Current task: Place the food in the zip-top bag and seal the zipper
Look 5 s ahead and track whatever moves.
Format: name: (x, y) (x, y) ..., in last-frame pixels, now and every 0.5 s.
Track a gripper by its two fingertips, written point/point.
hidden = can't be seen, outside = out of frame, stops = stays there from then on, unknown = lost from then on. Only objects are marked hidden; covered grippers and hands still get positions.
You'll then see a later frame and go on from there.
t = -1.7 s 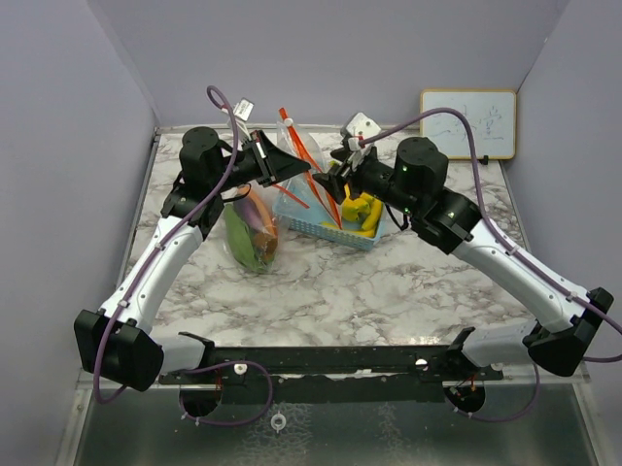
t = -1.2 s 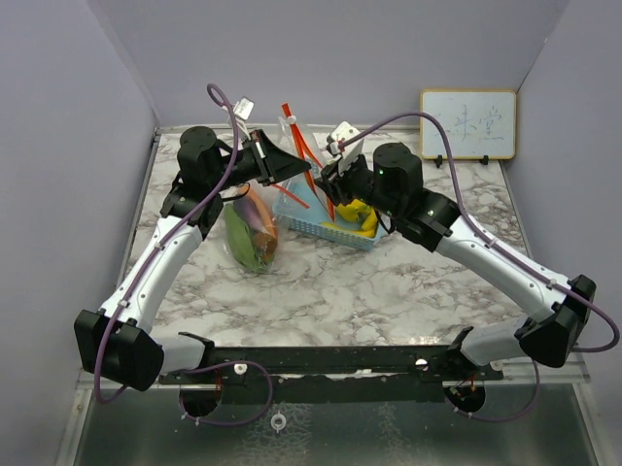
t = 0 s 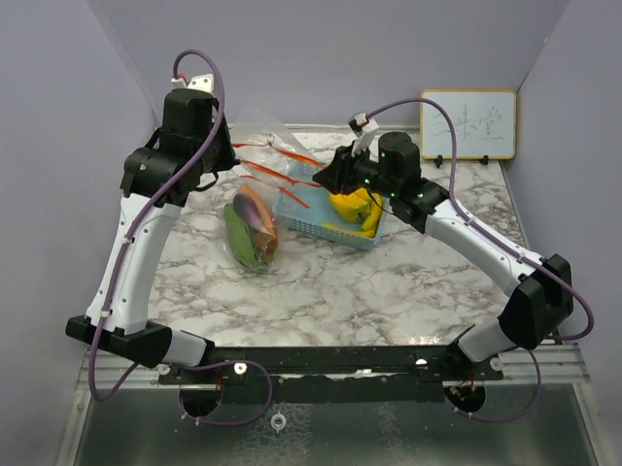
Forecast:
clear zip-top bag with orange zipper: (273, 153) (267, 163) (261, 173) (263, 177) (264, 179) (265, 179) (266, 180) stops
bunch of yellow bananas: (351, 198) (351, 198) (351, 198) (351, 198) (351, 198) (341, 202) (332, 200) (323, 196) (322, 197) (322, 196) (333, 192)
robot's left gripper: (231, 152)/(232, 152) (233, 173)/(233, 173) (246, 161)/(246, 161) (257, 169)/(257, 169) (259, 169)/(259, 169) (260, 170)/(260, 170) (262, 169)/(262, 169) stops
robot's right gripper: (316, 175)/(324, 172) (322, 161)/(349, 151) (330, 177)/(357, 171) (319, 169)/(345, 162) (328, 167)/(336, 164) (318, 162)/(330, 158) (305, 184)/(310, 182) (323, 152)/(345, 149) (296, 198)/(318, 188) (299, 189)/(315, 186) (314, 186)/(320, 185)

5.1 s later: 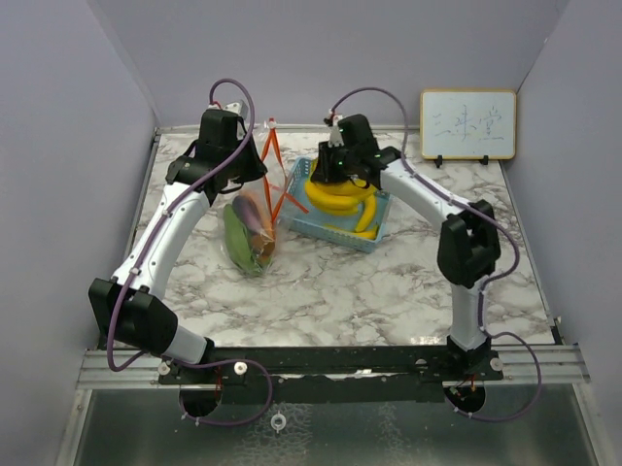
clear zip-top bag with orange zipper: (270, 180) (278, 174) (289, 165) (298, 164) (304, 166) (303, 169) (304, 170) (308, 172) (315, 174) (315, 175) (312, 179)
bunch of yellow bananas: (336, 191) (322, 145) (318, 135) (323, 106) (322, 95) (318, 114) (316, 130) (325, 124) (327, 122) (316, 144) (308, 165)
robot's left gripper: (266, 169)/(266, 169) (279, 158)/(279, 158) (292, 151)/(292, 151) (296, 140)/(296, 140) (294, 144)/(295, 144) (293, 148)/(293, 148) (295, 154)/(295, 154) (295, 161)/(295, 161) (297, 158)/(297, 158) stops
robot's right gripper: (315, 178)/(321, 177) (316, 127)/(318, 126) (326, 114)/(322, 115) (347, 68)/(339, 69) (340, 70)/(332, 72) (334, 88)/(326, 92) (331, 107)/(325, 111) (339, 98)/(333, 102) (335, 100)/(333, 103) (315, 125)/(319, 126) (323, 125)/(338, 122)

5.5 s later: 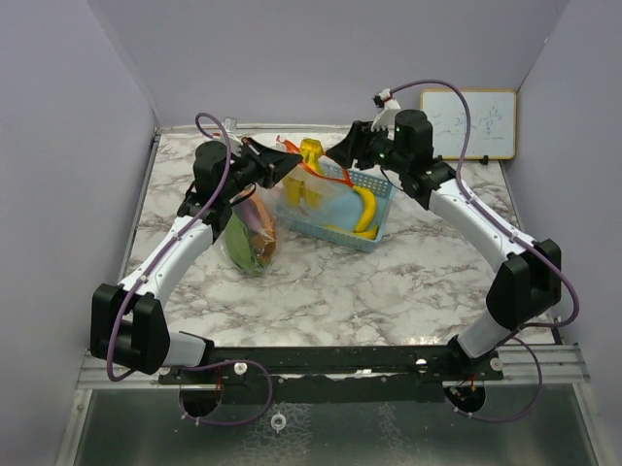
clear zip-top bag with orange zipper: (311, 184) (309, 184) (310, 184) (310, 183) (313, 189) (313, 194) (314, 195) (329, 175) (324, 181) (314, 189) (313, 188)
bunch of yellow bananas: (304, 178) (302, 180) (303, 180) (305, 180) (308, 188) (311, 194) (312, 195) (334, 181) (330, 187) (318, 193) (316, 194)
robot's left gripper: (301, 156)/(302, 156) (302, 157)/(302, 157) (302, 155)/(302, 155) (304, 155)/(304, 155) (302, 169)/(302, 168) (301, 179)/(301, 179) (302, 179)/(302, 179) (297, 181)/(297, 181) (292, 182)/(292, 182) (294, 174)/(294, 174) (295, 175)/(296, 175)
robot's right gripper: (327, 152)/(341, 150) (322, 168)/(330, 167) (326, 164)/(344, 158) (335, 162)/(336, 161) (361, 114)/(363, 114) (335, 165)/(355, 155) (332, 195)/(346, 189) (355, 156)/(356, 155) (345, 158)/(365, 154) (355, 182)/(377, 179) (356, 206)/(378, 203)

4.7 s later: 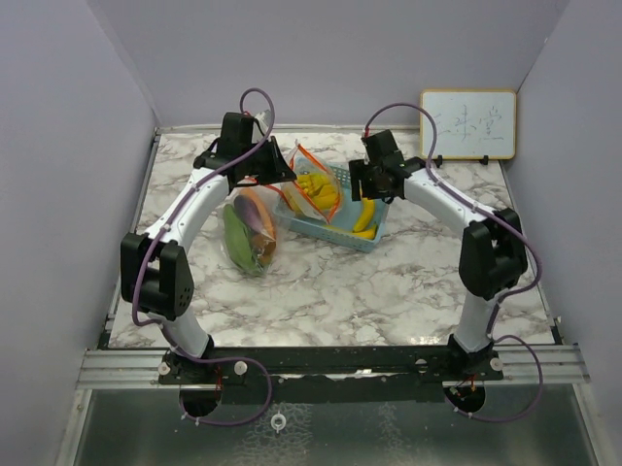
single yellow banana: (367, 209) (367, 196) (367, 184) (332, 165) (315, 160) (330, 167) (333, 167) (330, 161) (321, 175) (322, 178) (323, 181)
robot's right gripper: (354, 196)/(376, 193) (358, 207)/(377, 204) (369, 199)/(377, 198) (332, 139)/(339, 135) (312, 155)/(319, 149) (334, 167)/(342, 161) (334, 171)/(345, 165) (327, 156)/(338, 150) (322, 179)/(332, 173) (323, 186)/(351, 170) (316, 161)/(344, 142)

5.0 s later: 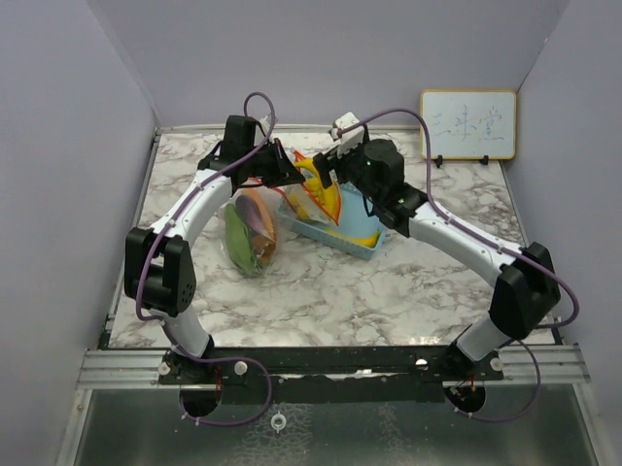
single yellow banana: (323, 181) (323, 181) (325, 175) (332, 149) (310, 152) (314, 151) (323, 159) (352, 201) (358, 210) (347, 200) (349, 200)
single yellow banana: (354, 239) (354, 239) (354, 239) (354, 239) (354, 239) (354, 239) (354, 239) (355, 239) (356, 239) (342, 224) (335, 224)
light blue plastic basket: (338, 211) (338, 211) (338, 211) (338, 211) (338, 211) (338, 211) (338, 211) (338, 211) (338, 211) (323, 198) (323, 198)
robot's right gripper: (314, 161)/(342, 142) (306, 174)/(322, 152) (310, 168)/(314, 164) (333, 123)/(342, 118) (309, 134)/(319, 128) (320, 123)/(331, 118) (311, 139)/(328, 130) (323, 134)/(357, 119) (348, 165)/(374, 155) (336, 192)/(358, 182) (329, 204)/(349, 195)

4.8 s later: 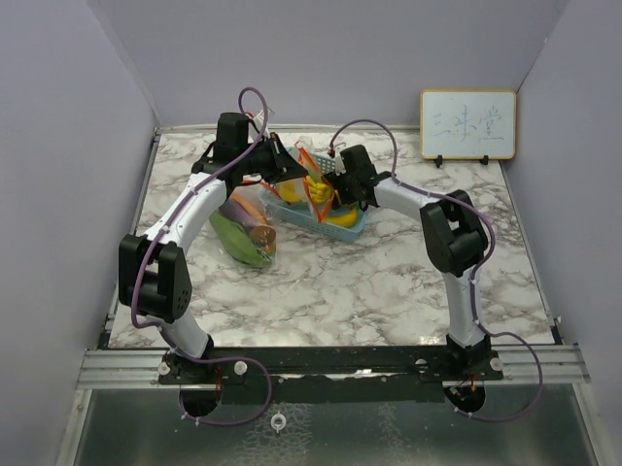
clear zip-top bag with orange zipper: (304, 183) (313, 185) (320, 188) (323, 193) (324, 194) (325, 195) (326, 196) (327, 195) (323, 188) (317, 182) (315, 182)
bunch of yellow bananas: (303, 190) (312, 191) (319, 192) (322, 196) (322, 198) (323, 199) (323, 200) (323, 200) (320, 195) (315, 191) (313, 188)
single yellow banana: (344, 196) (357, 207) (356, 180) (331, 139) (322, 148) (314, 147) (319, 161) (329, 179) (331, 182) (328, 177) (325, 177)
single yellow banana: (337, 219) (332, 231) (328, 238) (328, 238) (331, 239) (332, 239) stops
light blue plastic basket: (318, 195) (331, 201) (340, 206) stops
robot's left gripper: (308, 172)/(308, 172) (308, 172)/(308, 172) (311, 171)/(311, 171) (311, 178)/(311, 178) (310, 176)/(310, 176) (311, 174)/(311, 174) (312, 173)/(312, 173) (312, 176)/(312, 175) (312, 161)/(312, 161) (297, 152)/(297, 152) (299, 162)/(299, 161)
robot's right gripper: (331, 201)/(351, 193) (338, 203)/(344, 200) (351, 187)/(359, 184) (323, 147)/(327, 145) (317, 158)/(319, 157) (308, 157)/(310, 155) (308, 165)/(317, 159) (319, 154)/(343, 137) (352, 194)/(377, 182) (340, 224)/(358, 211) (327, 244)/(343, 230)

